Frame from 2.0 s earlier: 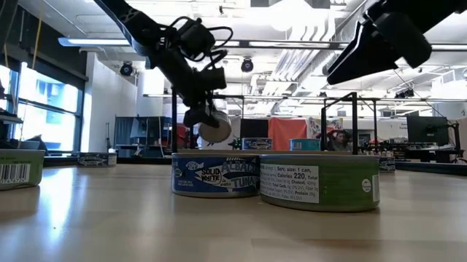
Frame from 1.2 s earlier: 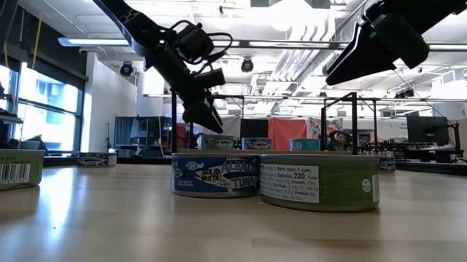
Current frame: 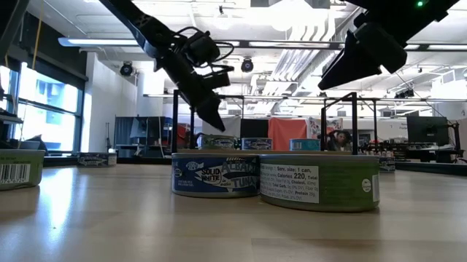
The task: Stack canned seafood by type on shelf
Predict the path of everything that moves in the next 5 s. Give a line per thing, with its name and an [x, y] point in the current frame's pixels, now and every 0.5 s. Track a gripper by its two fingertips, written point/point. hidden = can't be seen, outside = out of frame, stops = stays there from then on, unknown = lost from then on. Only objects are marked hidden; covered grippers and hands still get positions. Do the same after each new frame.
green seafood can: [217, 143] [214, 143] [213, 143] [209, 143] [207, 143] [204, 143] stops
black-framed wooden shelf: [265, 130] [261, 130] [261, 130] [261, 130] [261, 130] [261, 130] [258, 130] stops
robot's left gripper: [220, 136]/[220, 136] [227, 104]/[227, 104] [234, 136]/[234, 136] [232, 125]/[232, 125] [218, 136]/[218, 136] [220, 131]/[220, 131] [212, 135]/[212, 135] [218, 136]/[218, 136] [218, 133]/[218, 133] [211, 138]/[211, 138] [210, 138]/[210, 138]

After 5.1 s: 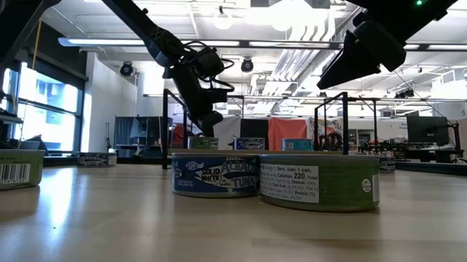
light blue seafood can: hidden hidden hidden hidden hidden hidden hidden hidden [316, 137] [307, 133] [303, 138]
robot's left gripper: [212, 137]/[212, 137] [238, 112]/[238, 112] [269, 88]/[269, 88] [277, 53]/[277, 53] [259, 72]/[259, 72] [266, 68]/[266, 68] stops
robot's right gripper: [319, 85]/[322, 78] [321, 86]/[323, 79] [341, 121]/[340, 114] [320, 135]/[313, 133] [330, 63]/[318, 66] [316, 91]/[302, 88] [300, 168]/[296, 161] [311, 161]/[310, 161] [322, 135]/[322, 135] [305, 116]/[305, 116] [297, 135]/[297, 135]

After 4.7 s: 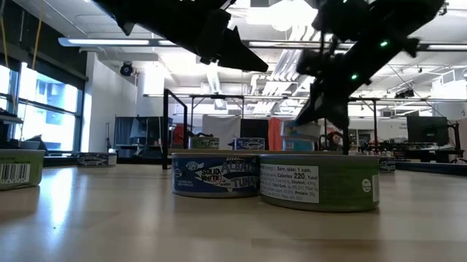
light blue seafood can: [301, 131] [305, 143] stops
dark blue tuna can: [217, 175] [217, 175] [217, 175] [217, 175] [217, 175] [217, 175] [217, 175] [217, 175] [228, 174] [225, 171] [224, 149]
robot's left gripper: [266, 69]/[266, 69] [265, 71]/[265, 71] [265, 71]/[265, 71] [265, 71]/[265, 71] [242, 57]/[242, 57] [232, 47]/[232, 47] [178, 37]/[178, 37] [179, 115]/[159, 123] [202, 170]/[188, 181] [208, 163]/[207, 163] [219, 119]/[219, 119]
robot's right gripper: [297, 123]/[297, 123] [299, 137]/[299, 137] [299, 140]/[300, 139] [294, 127]/[296, 123] [328, 84]/[319, 90] [369, 77]/[359, 89] [311, 49]/[304, 77] [236, 36]/[244, 57] [227, 38]/[235, 58] [232, 59]/[239, 66] [226, 108]/[227, 98]

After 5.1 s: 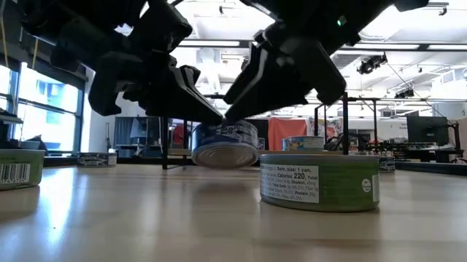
dark blue tuna can: [225, 144] [230, 137] [236, 126] [241, 114] [247, 115] [252, 134] [251, 142] stops
robot's left gripper: [220, 119]/[220, 119] [224, 111]/[224, 111] [230, 100]/[230, 100] [178, 100]/[178, 100] [137, 103]/[137, 103] [135, 101]/[135, 101] [136, 100]/[136, 100] [136, 99]/[136, 99] [148, 84]/[148, 84] [158, 66]/[158, 66] [156, 67]/[156, 67]
robot's right gripper: [231, 116]/[228, 101] [245, 132]/[237, 113] [235, 136]/[234, 121] [239, 101]/[243, 95] [249, 126]/[252, 120] [250, 141]/[253, 132] [244, 143]/[249, 135] [244, 110]/[251, 104] outside/[441, 61] outside outside

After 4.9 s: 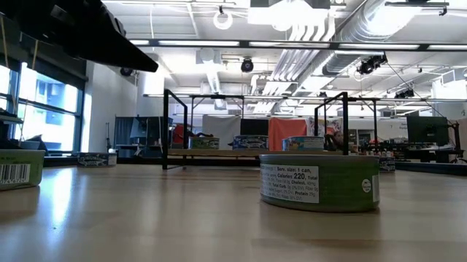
green seafood can: hidden hidden hidden hidden [358, 173] hidden hidden hidden [264, 170] [257, 170] [249, 170]
robot's left gripper: [157, 67]/[157, 67] [156, 67]/[156, 67] [156, 67]/[156, 67] [154, 68]/[154, 68] [161, 66]/[161, 66] [160, 64]/[160, 64] [161, 64]/[161, 64] [161, 64]/[161, 64] [203, 101]/[198, 107] [213, 145]/[205, 166] [215, 147]/[208, 168]
robot's right gripper: outside outside [402, 160]/[402, 160] [348, 127]/[348, 127] [401, 164]/[401, 162] [295, 122]/[295, 126] [334, 139]/[320, 131] [318, 168]/[317, 167] [254, 157]/[254, 157] [223, 137]/[223, 137] [217, 118]/[217, 118]

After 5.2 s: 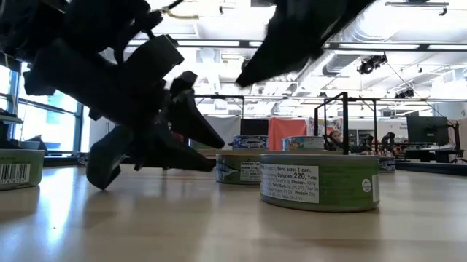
green seafood can: [246, 170] [255, 169] [252, 169] [243, 169] [235, 170] [232, 170] [232, 170] [217, 158] [191, 134] [195, 137] [198, 139]
robot's left gripper: [220, 152]/[210, 173] [239, 152]/[233, 165] [242, 154]/[232, 171] [234, 159]/[233, 160] [229, 147]/[229, 147] [232, 146]/[223, 155] [220, 175]/[214, 182] [193, 154]/[193, 154] [187, 110]/[187, 110] [207, 124]/[207, 124] [199, 129]/[199, 129]
robot's right gripper: [241, 83]/[241, 83] outside outside outside outside outside outside outside [317, 0]/[317, 0] stops

